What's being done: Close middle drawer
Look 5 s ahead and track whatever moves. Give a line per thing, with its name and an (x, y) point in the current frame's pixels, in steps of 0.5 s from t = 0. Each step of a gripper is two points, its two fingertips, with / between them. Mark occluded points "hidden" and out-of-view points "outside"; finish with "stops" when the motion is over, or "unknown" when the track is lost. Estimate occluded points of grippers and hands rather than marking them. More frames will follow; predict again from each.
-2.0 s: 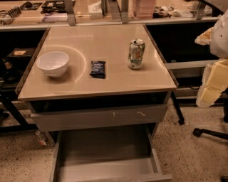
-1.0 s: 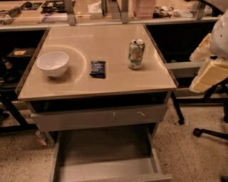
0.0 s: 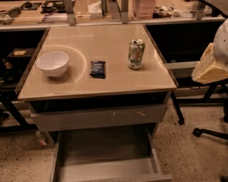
robot gripper: (193, 75)/(194, 79) (196, 102)/(197, 107) (192, 137)/(194, 141) (188, 145)/(189, 150) (174, 170)/(175, 175) outside outside outside outside outside outside

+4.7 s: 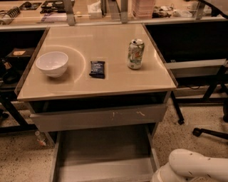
gray wooden drawer: (105, 155) (104, 153) (104, 150) (104, 144) (103, 136) (103, 131) (103, 130) (102, 127) (102, 123) (102, 121) (102, 119)
robot gripper: outside outside (140, 181)/(142, 181) (138, 172)/(141, 174) (136, 163)/(138, 166) (134, 157)/(136, 161) (134, 155)/(136, 159) (134, 152)/(136, 155) (134, 147)/(136, 150) (134, 144)/(136, 148) (134, 143)/(136, 147)

